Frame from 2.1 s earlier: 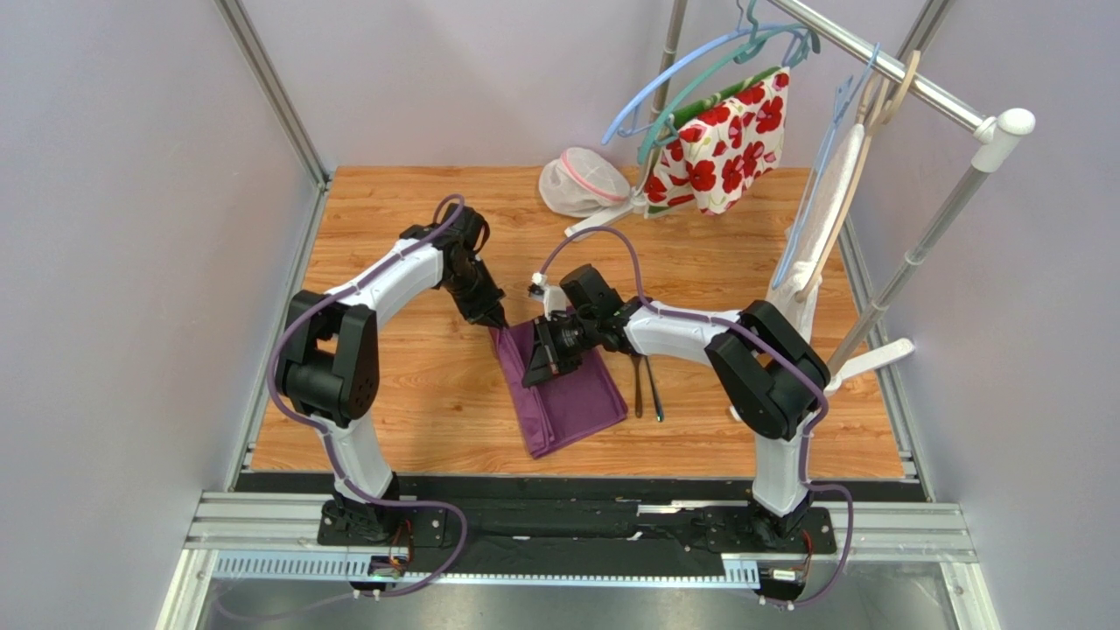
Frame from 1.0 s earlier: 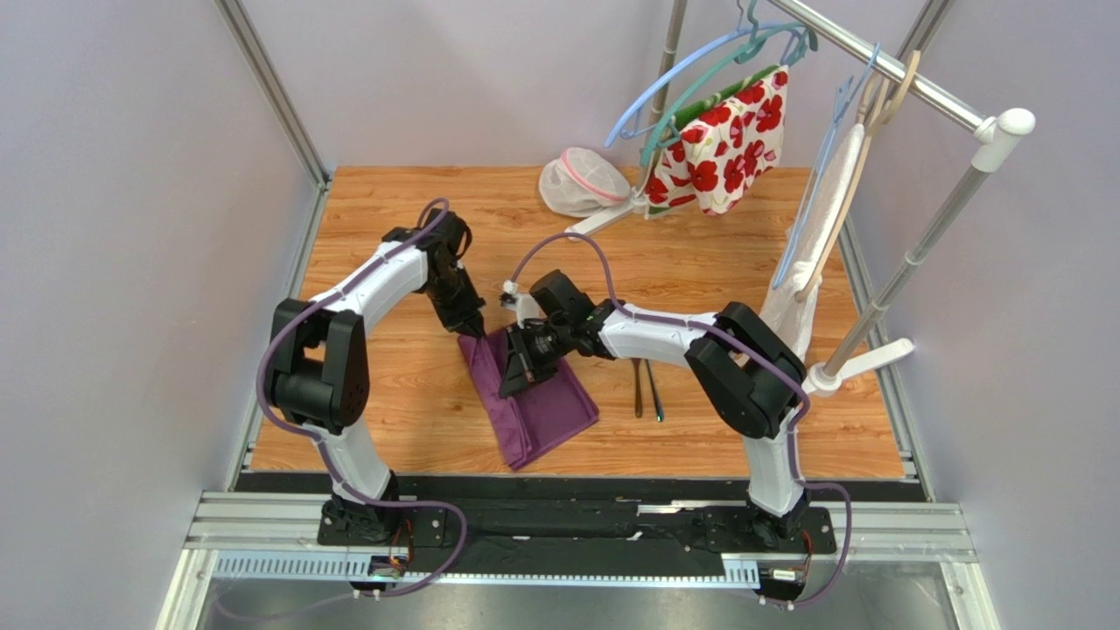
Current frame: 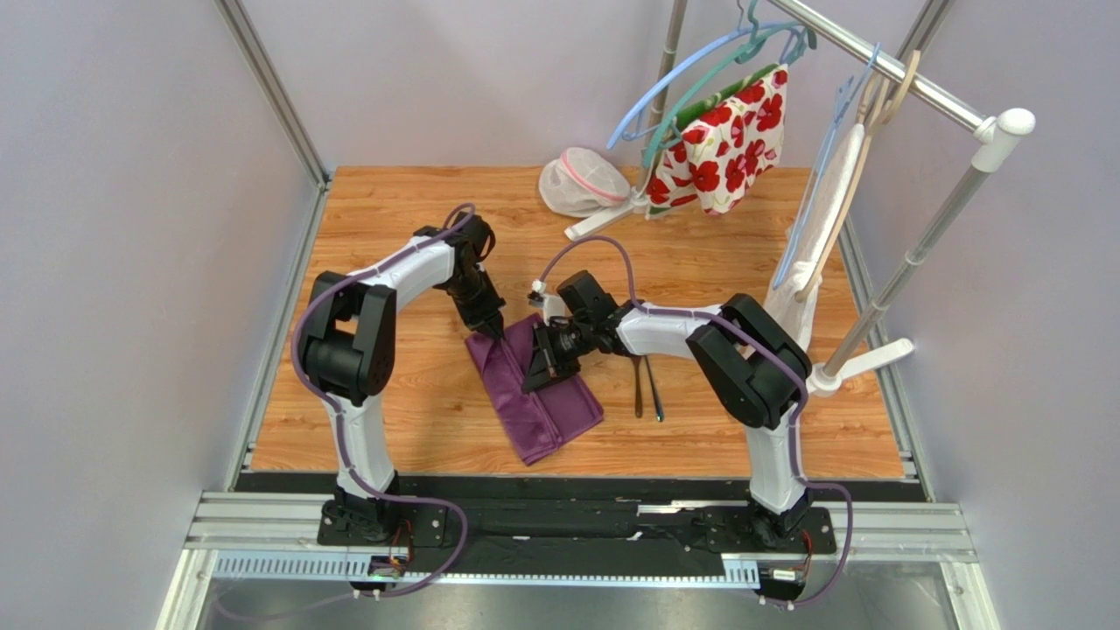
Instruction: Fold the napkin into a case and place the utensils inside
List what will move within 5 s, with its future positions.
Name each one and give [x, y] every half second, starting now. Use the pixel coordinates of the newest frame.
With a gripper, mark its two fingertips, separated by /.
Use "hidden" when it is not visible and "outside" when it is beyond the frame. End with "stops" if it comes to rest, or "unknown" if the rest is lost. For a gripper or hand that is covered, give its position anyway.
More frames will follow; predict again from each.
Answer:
robot's left gripper: [502, 336]/[502, 336] [503, 338]/[503, 338] [501, 308]/[507, 304] [503, 309]/[503, 309] [512, 335]/[512, 335] [510, 350]/[510, 350] [507, 356]/[507, 356] [503, 362]/[503, 362] [520, 334]/[520, 334] [509, 312]/[509, 312] [523, 361]/[523, 361]
robot's right gripper: [523, 391]/[523, 391] [526, 394]/[526, 394] [529, 401]/[531, 401] [530, 401]/[542, 400] [558, 375]/[567, 373] [570, 387]/[570, 387] stops

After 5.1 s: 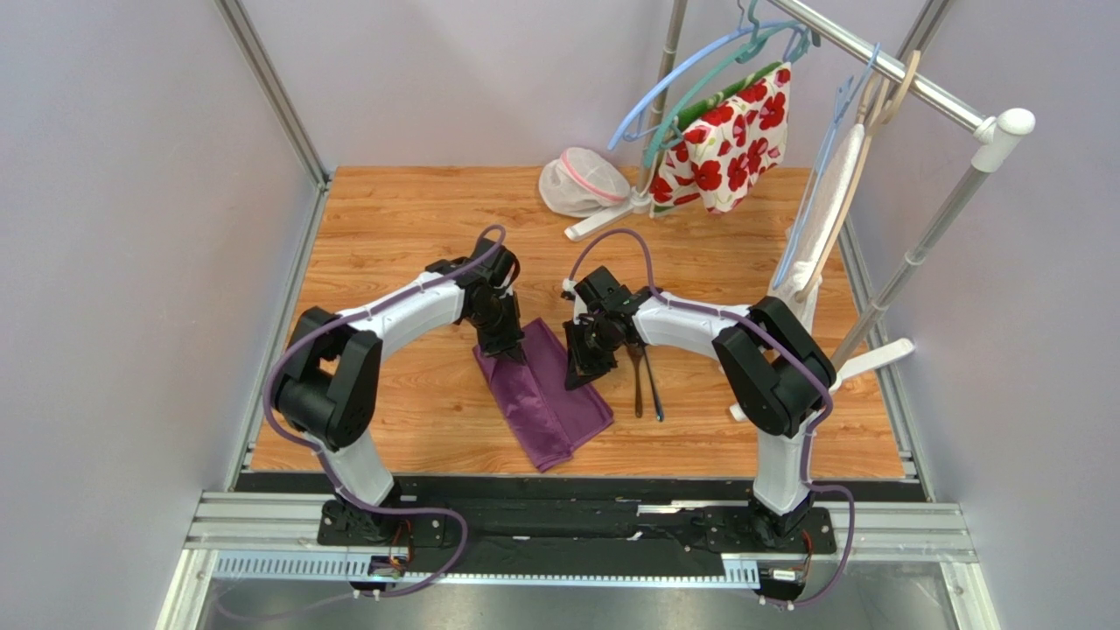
robot's left gripper: [526, 361]/[526, 361] [528, 359]/[528, 359] [522, 351]/[522, 351] [523, 344]/[523, 344] [552, 403]/[552, 403] [547, 430]/[547, 430] [552, 421]/[552, 421] [568, 433]/[569, 433] [570, 439]/[577, 439] [573, 443]/[579, 442] [569, 431]/[569, 431]
robot's right gripper: [568, 387]/[568, 387] [568, 387]/[568, 387] [567, 387]/[567, 387] [567, 387]/[567, 387] [567, 387]/[567, 387] [566, 389]/[566, 389] [566, 390]/[566, 390] [570, 404]/[570, 404] [575, 428]/[575, 428] stops

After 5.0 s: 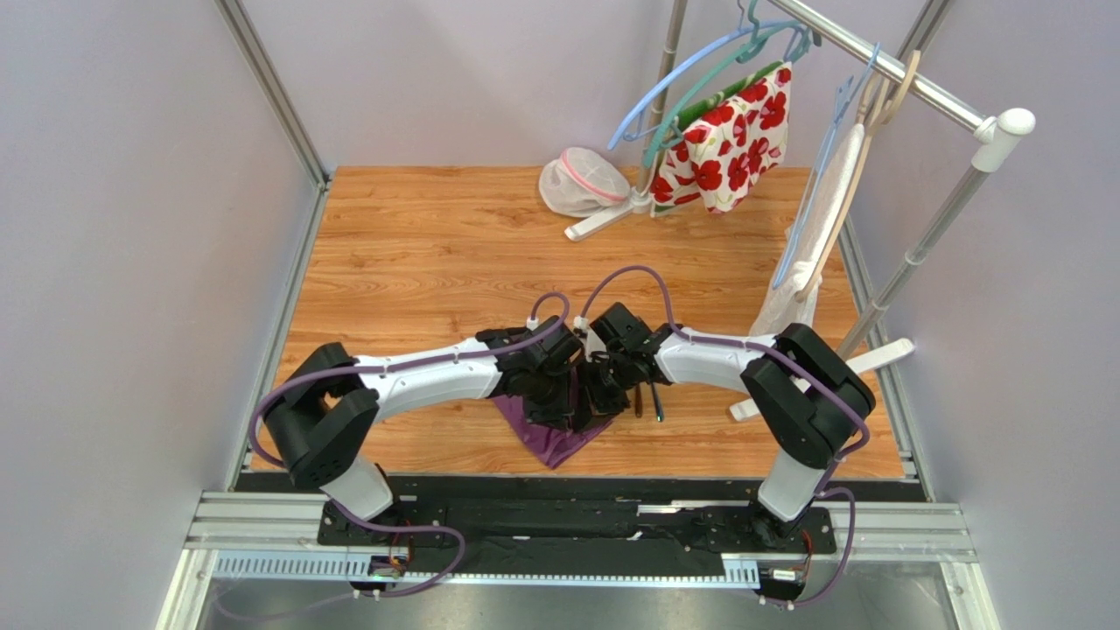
robot's left gripper: [569, 428]/[569, 428] [571, 432]/[571, 432] [576, 436]/[576, 436] [569, 415]/[575, 414] [515, 344]/[515, 344] [512, 348]/[512, 348] [507, 330]/[509, 329] [492, 347]/[492, 347] [537, 377]/[537, 377] [525, 382]/[532, 381] [582, 413]/[592, 414]
robot's right gripper: [575, 430]/[575, 430] [572, 432]/[572, 432] [580, 426]/[580, 426] [581, 411]/[581, 411] [563, 427]/[563, 427] [571, 440]/[571, 440] [566, 434]/[566, 434] [554, 368]/[571, 367] [570, 391]/[593, 386] [557, 403]/[579, 405] [615, 394]/[636, 399]

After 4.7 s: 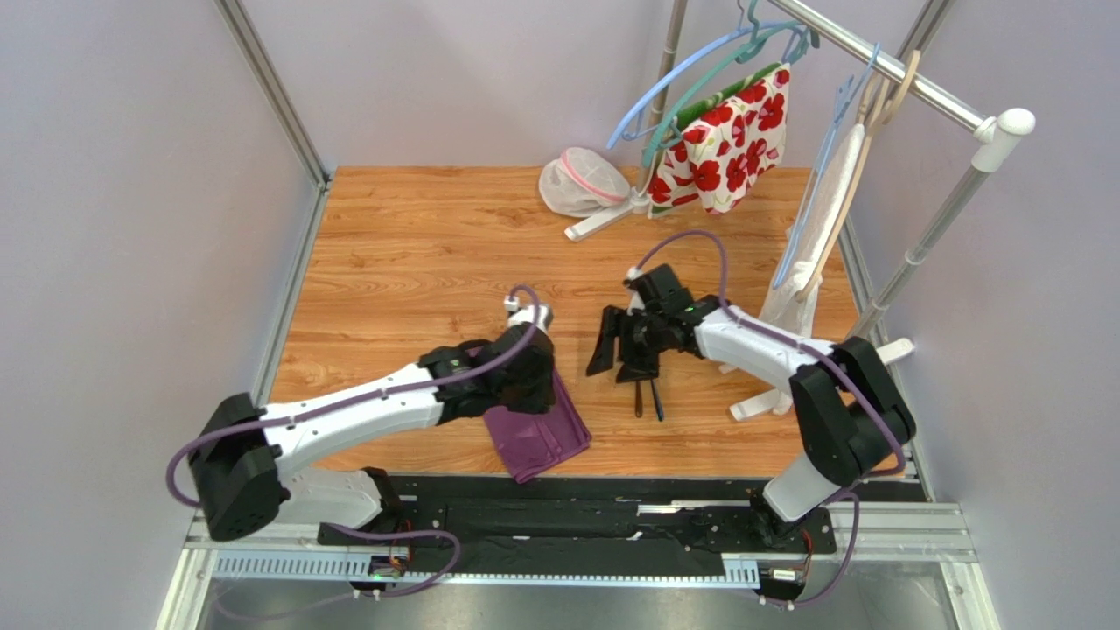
robot's left gripper: [546, 398]/[554, 398] [586, 422]/[601, 422] [565, 426]/[596, 424] [574, 425]/[583, 424] [567, 427]/[567, 427] [558, 434]/[558, 434] [562, 434]/[562, 434] [562, 434]/[562, 434] [563, 435]/[563, 435] [570, 430]/[570, 430] [579, 423]/[579, 423]
robot's right gripper: [586, 374]/[613, 380] [624, 412]/[645, 416] [635, 412]/[663, 420] [636, 416]/[663, 424] [610, 381]/[638, 388] [554, 366]/[582, 373] [543, 365]/[564, 368] [545, 357]/[550, 358] [545, 355]/[545, 355] [564, 354]/[564, 354] [584, 343]/[584, 343]

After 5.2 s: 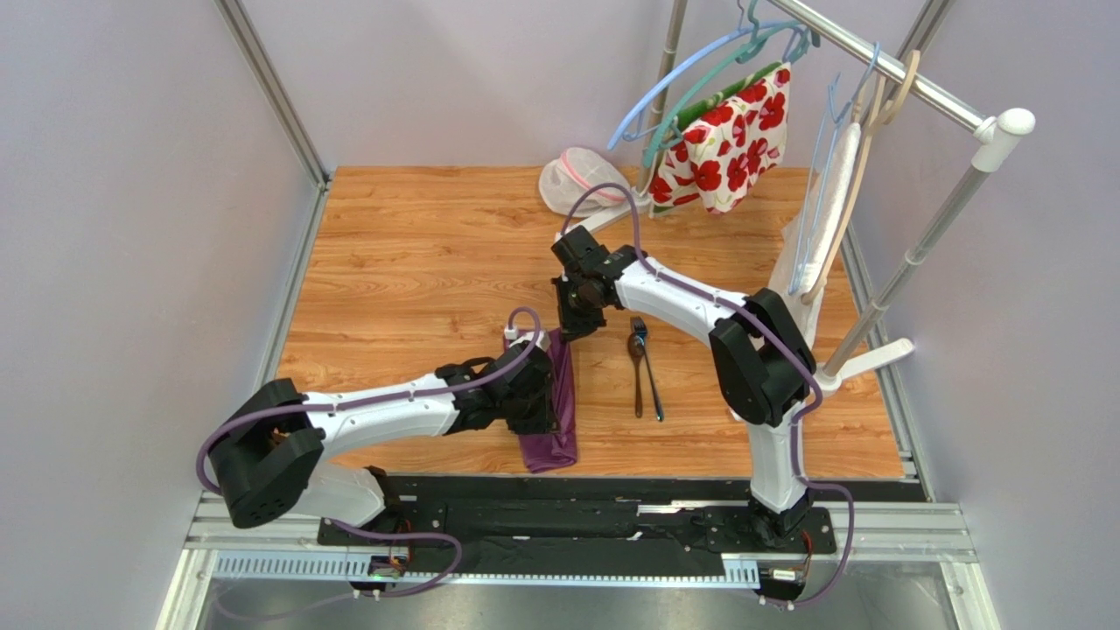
purple napkin: [544, 401] [531, 409] [520, 417] stops
robot's left gripper: [559, 428]/[559, 428] [544, 437]/[544, 437] [541, 443]/[541, 443] [529, 440]/[536, 439] [502, 364]/[502, 364] [495, 366]/[495, 366] [497, 356]/[497, 356] [499, 357]/[499, 357] [488, 347]/[488, 347] [487, 383]/[487, 383] [492, 378]/[492, 378]
robot's right gripper: [565, 339]/[565, 339] [549, 347]/[549, 347] [527, 353]/[527, 353] [520, 352]/[520, 352] [520, 352]/[520, 352] [520, 352]/[520, 352] [518, 353]/[518, 353] [509, 366]/[509, 366] [509, 365]/[509, 365] [501, 363]/[501, 363] [495, 377]/[500, 377]

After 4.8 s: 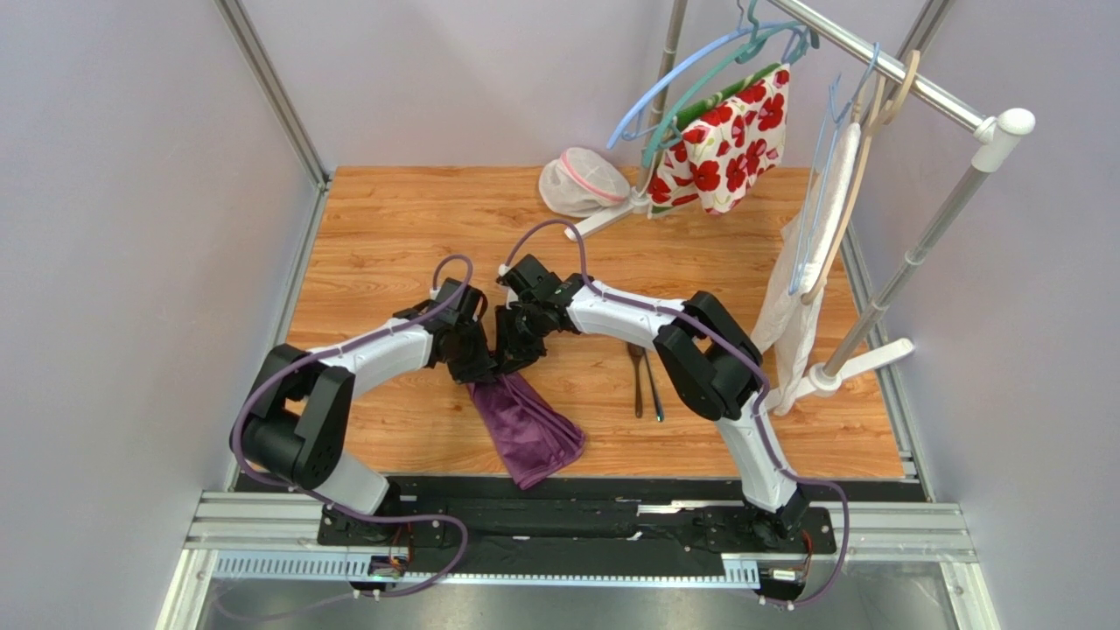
purple napkin: [523, 425] [521, 422] [516, 420] [509, 419] stops
robot's left gripper: [493, 377]/[493, 377] [486, 371]/[486, 371] [452, 349]/[452, 349] [447, 365]/[447, 365] [435, 367]/[435, 367] [442, 381]/[442, 381] [448, 384]/[448, 384] [439, 378]/[444, 375] [447, 373]/[453, 369] stops
robot's right gripper: [494, 374]/[498, 374] [492, 381]/[501, 381] [484, 389]/[497, 386] [476, 380]/[493, 373] [467, 392]/[485, 382] [470, 386]/[486, 377] [464, 378]/[480, 370] [467, 369]/[471, 367] [469, 374]/[470, 374] stops

